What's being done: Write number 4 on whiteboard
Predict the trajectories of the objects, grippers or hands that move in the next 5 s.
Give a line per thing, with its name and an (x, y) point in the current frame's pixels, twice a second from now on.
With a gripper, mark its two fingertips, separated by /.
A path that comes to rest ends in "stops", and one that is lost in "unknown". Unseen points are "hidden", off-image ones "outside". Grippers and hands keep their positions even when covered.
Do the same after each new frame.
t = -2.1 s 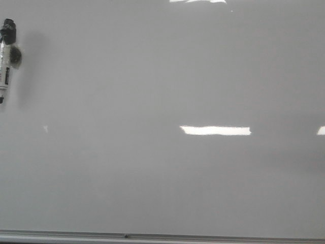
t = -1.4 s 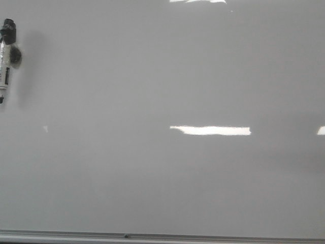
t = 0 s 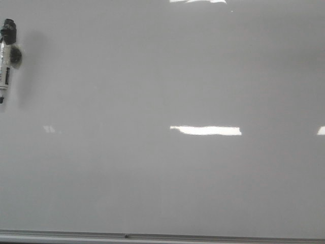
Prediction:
black and white marker with taped magnet: (6, 59) (6, 59) (6, 59) (6, 59) (6, 59) (6, 59) (5, 55) (2, 34) (54, 19) (120, 7) (149, 13)
left gripper: outside outside outside outside (7, 59)/(0, 59) (25, 70)/(0, 68) (25, 69)/(3, 67) outside outside (116, 33)/(109, 21) (130, 46)/(123, 34)
right gripper: outside outside outside outside outside outside outside outside outside (287, 6)/(274, 0) (268, 16)/(252, 5)

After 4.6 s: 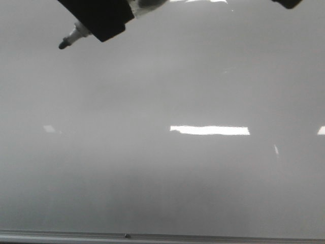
black and white marker with taped magnet: (133, 4) (153, 16) (172, 27) (203, 26) (258, 10) (259, 4) (229, 15) (227, 28) (240, 40) (252, 41) (263, 37)
left gripper: (116, 33)/(109, 21) (133, 50)/(126, 36) (151, 66)/(143, 52) (97, 31)/(86, 20) outside outside outside outside outside outside outside
right gripper: (287, 6)/(274, 0) (263, 18)/(246, 6) (239, 30)/(218, 13) (258, 31)/(235, 12) (303, 20)/(288, 4) (288, 17)/(280, 3) (247, 27)/(240, 12) (244, 39)/(236, 26) (259, 51)/(249, 38) (277, 55)/(267, 39) (297, 54)/(288, 33)

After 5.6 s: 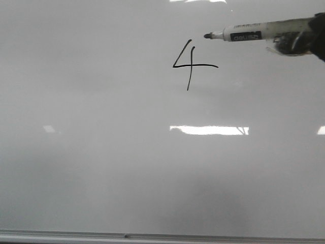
black and white marker with taped magnet: (277, 32) (278, 20) (279, 8) (217, 6) (113, 12) (19, 13) hidden (2, 51) stops
left gripper: outside outside (249, 36)/(230, 28) (191, 35)/(176, 26) (93, 35)/(85, 22) (14, 35)/(11, 19) outside (9, 60)/(0, 60) outside outside outside

